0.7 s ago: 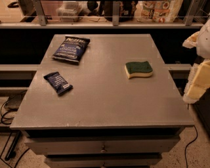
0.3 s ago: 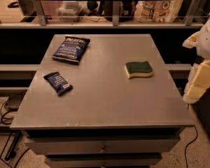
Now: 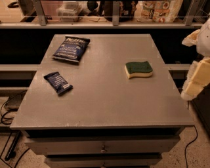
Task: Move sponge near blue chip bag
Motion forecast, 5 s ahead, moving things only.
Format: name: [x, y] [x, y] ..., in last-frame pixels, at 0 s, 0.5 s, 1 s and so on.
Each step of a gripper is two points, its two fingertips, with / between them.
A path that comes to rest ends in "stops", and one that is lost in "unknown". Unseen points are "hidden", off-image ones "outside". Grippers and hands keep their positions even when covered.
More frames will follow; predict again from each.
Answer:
green and yellow sponge: [139, 70] [139, 70] [139, 70] [139, 70] [139, 70] [139, 70] [137, 68] [135, 65] [132, 64] [123, 61] [106, 55]
white robot gripper with yellow fingers: [185, 97]/[183, 43] [166, 85]/[170, 41] [151, 78]/[160, 41] [142, 74]/[154, 43] [141, 76]/[155, 50] [139, 76]/[147, 58] [136, 74]/[142, 59] [134, 71]/[138, 57] [131, 69]/[135, 57] [122, 66]/[126, 55] [104, 59]/[110, 49]

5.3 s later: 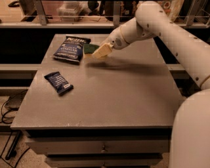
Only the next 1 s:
green and yellow sponge: [95, 52] [90, 50] [91, 48]
white robot gripper with yellow fingers: [94, 56]/[99, 46] [88, 54]/[94, 44] [90, 52]/[95, 42]

